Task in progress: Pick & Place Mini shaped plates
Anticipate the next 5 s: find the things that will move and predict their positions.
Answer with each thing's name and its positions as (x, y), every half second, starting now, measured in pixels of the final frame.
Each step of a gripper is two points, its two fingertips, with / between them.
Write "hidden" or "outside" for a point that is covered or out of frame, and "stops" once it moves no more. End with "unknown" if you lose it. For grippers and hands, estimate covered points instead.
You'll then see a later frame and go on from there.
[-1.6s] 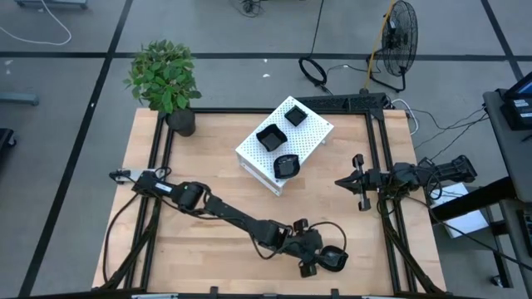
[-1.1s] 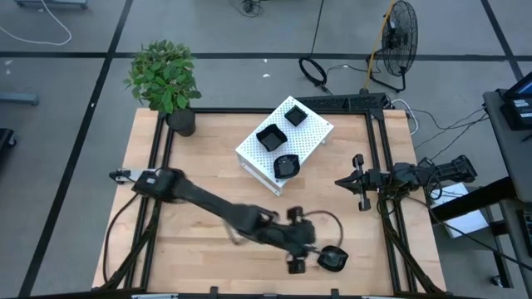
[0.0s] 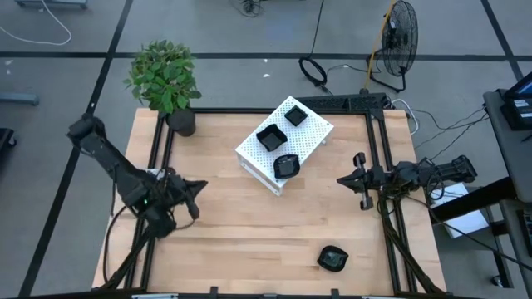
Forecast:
black leaf-shaped mini plate: (332, 258) (332, 258) (332, 258) (332, 258) (332, 258) (332, 258) (332, 258) (318, 229) (303, 200) (291, 176) (288, 174)
robot's right gripper: (337, 181)/(337, 181) (339, 179)/(339, 179) (340, 175)/(340, 175) (349, 192)/(345, 187) (325, 232)/(320, 216) (334, 253)/(333, 240) (333, 253)/(333, 247) (327, 252)/(327, 252) (305, 204)/(305, 204) (290, 166)/(290, 166) (283, 155)/(283, 155)

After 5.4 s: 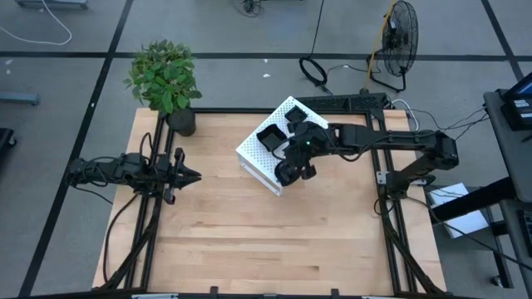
robot's right gripper: (284, 153)/(283, 150) (284, 183)/(283, 181) (289, 186)/(289, 186) (285, 175)/(285, 175) (311, 177)/(311, 177) (338, 176)/(338, 176) (341, 182)/(341, 182) (335, 188)/(335, 188) stops

